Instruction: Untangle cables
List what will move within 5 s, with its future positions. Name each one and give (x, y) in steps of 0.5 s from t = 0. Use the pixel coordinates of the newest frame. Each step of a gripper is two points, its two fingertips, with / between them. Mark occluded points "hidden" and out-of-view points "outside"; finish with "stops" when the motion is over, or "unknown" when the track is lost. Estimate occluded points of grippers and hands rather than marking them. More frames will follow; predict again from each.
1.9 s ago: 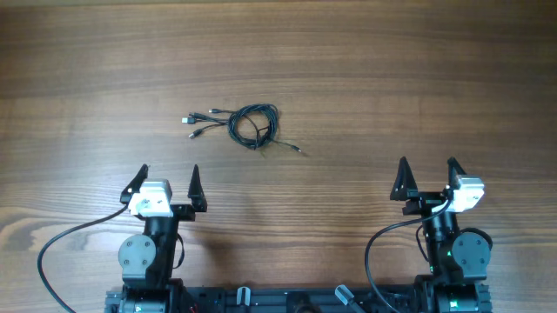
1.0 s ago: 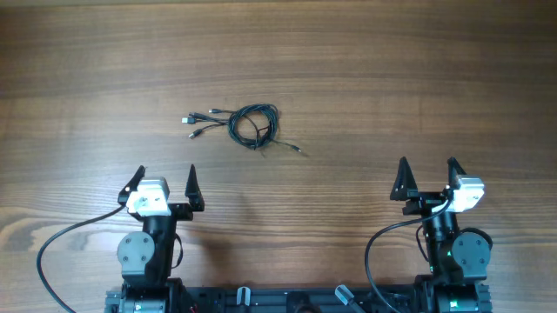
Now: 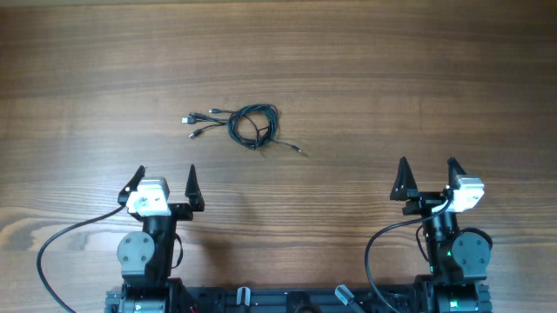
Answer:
robot's left gripper: (144, 167)/(191, 166) (144, 167)/(191, 166) (144, 167)/(191, 166) (144, 167)/(191, 166) (144, 167)/(191, 166) (144, 167)/(191, 166) (144, 167)/(191, 166) (144, 167)/(191, 166) (138, 160)/(187, 159) (107, 155)/(165, 155) (36, 193)/(118, 196)
robot's right gripper: (403, 158)/(448, 158) (403, 158)/(448, 158) (403, 158)/(448, 158) (403, 158)/(448, 158) (403, 158)/(448, 158) (403, 158)/(448, 158) (403, 158)/(448, 158) (403, 158)/(448, 158) (404, 157)/(449, 157) (407, 155)/(452, 155) (461, 164)/(520, 158)

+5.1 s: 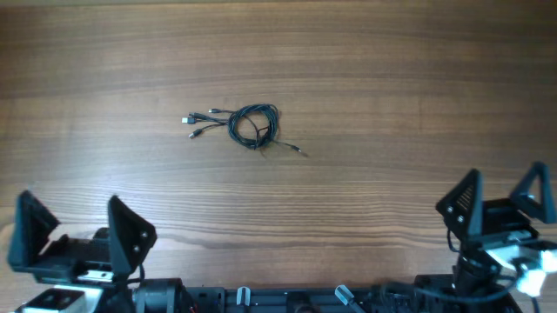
coiled black cable bundle: (247, 125) (247, 125) (247, 125) (247, 125) (247, 125) (247, 125) (247, 125) (245, 123) (240, 117) (237, 115) (234, 122)
thin black cable: (264, 133) (264, 133) (264, 133) (264, 133) (264, 133) (264, 133) (264, 133) (261, 130) (255, 122) (247, 114) (253, 135)
robot's left gripper: (23, 186)/(109, 189) (32, 54)/(113, 51) (141, 55)/(191, 48) (172, 90)/(215, 81) (221, 116)/(221, 116) (222, 130)/(233, 126) (232, 129)/(233, 128) (237, 130)/(237, 130) (226, 122)/(226, 122) (230, 121)/(230, 121) (217, 128)/(217, 128)
robot's right gripper: (478, 170)/(542, 162) (453, 58)/(520, 47) (388, 55)/(432, 60) (312, 88)/(335, 97) (275, 112)/(293, 121) (254, 128)/(270, 135) (254, 137)/(269, 142) (245, 133)/(255, 136) (256, 98)/(256, 98) (246, 76)/(246, 76) (256, 75)/(256, 75)

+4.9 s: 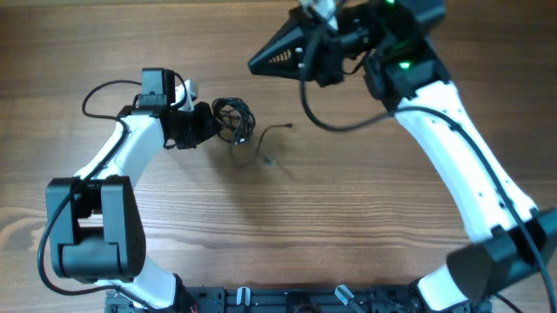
coiled black cable bundle: (232, 121) (241, 124) (251, 131) (254, 133) (242, 130) (238, 130) (241, 141) (230, 158) (230, 158) (230, 158) (239, 151)
thin black cable: (250, 135) (265, 138) (276, 142) (277, 142) (266, 140) (264, 139) (267, 149) (257, 171) (257, 172) (257, 173) (263, 167)
robot's left gripper: (219, 128)/(219, 128) (225, 129)/(225, 129) (236, 128)/(236, 128) (237, 129)/(237, 129) (218, 120)/(253, 115) (264, 121)/(267, 120) (249, 149)/(261, 151) (242, 130)/(262, 137) (235, 138)/(272, 132) (234, 158)/(250, 139) (249, 139)/(266, 127)
robot's right gripper: (253, 72)/(253, 72) (265, 75)/(265, 74) (308, 79)/(312, 79) (311, 111)/(321, 115) (311, 109)/(321, 113) (312, 104)/(323, 109) (313, 104)/(323, 109) (313, 106)/(324, 110) (315, 107)/(326, 112) stops

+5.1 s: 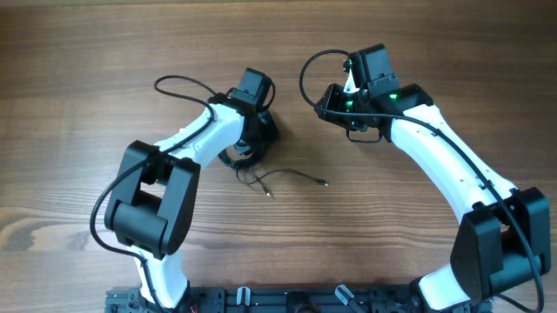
coiled black cable bundle: (241, 149) (241, 149) (257, 136) (251, 156) (251, 156) (245, 127) (238, 97) (247, 91) (255, 85) (263, 79) (269, 75)
thin black cable: (265, 166) (265, 166) (249, 164) (237, 182) (237, 182) (231, 156) (226, 130) (238, 119) (250, 107) (261, 96) (266, 91)
robot's left gripper: (257, 143)/(272, 135) (236, 137)/(255, 121) (270, 133)/(274, 132) (252, 147)/(274, 141) (256, 140)/(270, 133) (263, 139)/(264, 139) (245, 81)/(246, 81) (243, 61)/(243, 61) (256, 58)/(256, 58) (252, 87)/(252, 86) (247, 99)/(247, 99)
robot's right gripper: (317, 107)/(329, 113) (317, 109)/(330, 114) (324, 108)/(337, 112) (327, 107)/(340, 111) (327, 108)/(340, 113) (328, 109)/(341, 114) (311, 104)/(326, 104) (283, 95)/(296, 96) (287, 93)/(302, 100) (294, 104)/(309, 108) (275, 126)/(292, 122)

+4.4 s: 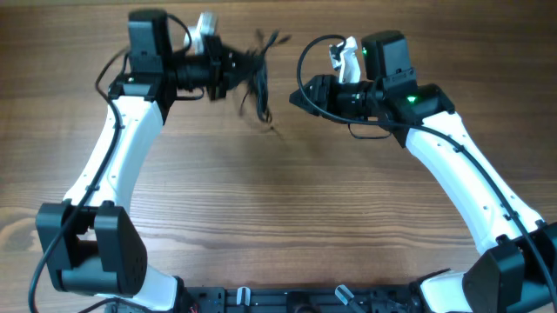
coiled black cable bundle: (262, 80) (268, 76) (274, 72) (280, 75) (280, 78) (282, 83) (284, 86) (258, 90) (260, 83) (281, 90) (284, 93)
thin black cable: (259, 97) (265, 92) (271, 86) (278, 89) (278, 92) (280, 96) (282, 100) (260, 116) (260, 111) (278, 106) (281, 106)
robot's left gripper: (261, 66)/(261, 66) (247, 99)/(247, 99) (252, 79)/(252, 79) (277, 80)/(277, 81) (276, 84)/(276, 84) (281, 87)/(281, 87) (280, 78)/(280, 77) (254, 79)/(255, 78) (260, 69)/(260, 69) (282, 82)/(282, 82) (284, 83)/(284, 83)
robot's right gripper: (291, 99)/(306, 104) (280, 122)/(295, 119) (301, 105)/(317, 107) (281, 100)/(291, 104) (284, 90)/(293, 93) (283, 87)/(291, 90) (288, 93)/(289, 93) (278, 96)/(282, 97) (291, 104)/(303, 107) (288, 101)/(296, 103) (283, 109)/(289, 111)

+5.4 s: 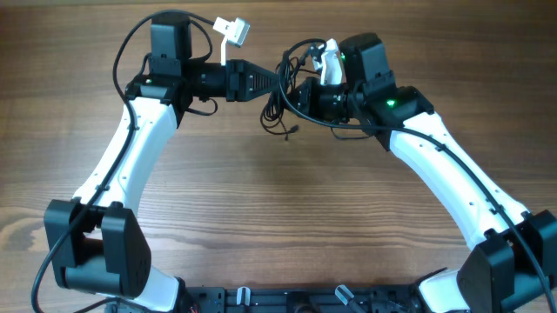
coiled black cable bundle: (281, 93) (248, 83) (241, 88) (242, 87) (244, 87) (248, 84) (264, 85) (272, 91) stops
thin black cable: (278, 103) (258, 96) (266, 90) (289, 83) (312, 76) (296, 146) (305, 145) stops
robot's left gripper: (283, 81)/(283, 81) (247, 65)/(248, 65) (232, 68)/(232, 68) (232, 68)/(232, 68) (230, 69)/(230, 68) (234, 67)/(234, 67) (258, 78)/(258, 78) (267, 81)/(267, 81) stops
robot's right gripper: (281, 102)/(281, 102) (270, 101)/(270, 101) (284, 90)/(284, 90) (295, 48)/(296, 48) (321, 19)/(324, 17) (324, 100)/(335, 99) (282, 104)/(288, 105) (276, 108)/(281, 109) (279, 111)/(283, 113) (279, 108)/(283, 110) (294, 112)/(300, 114)

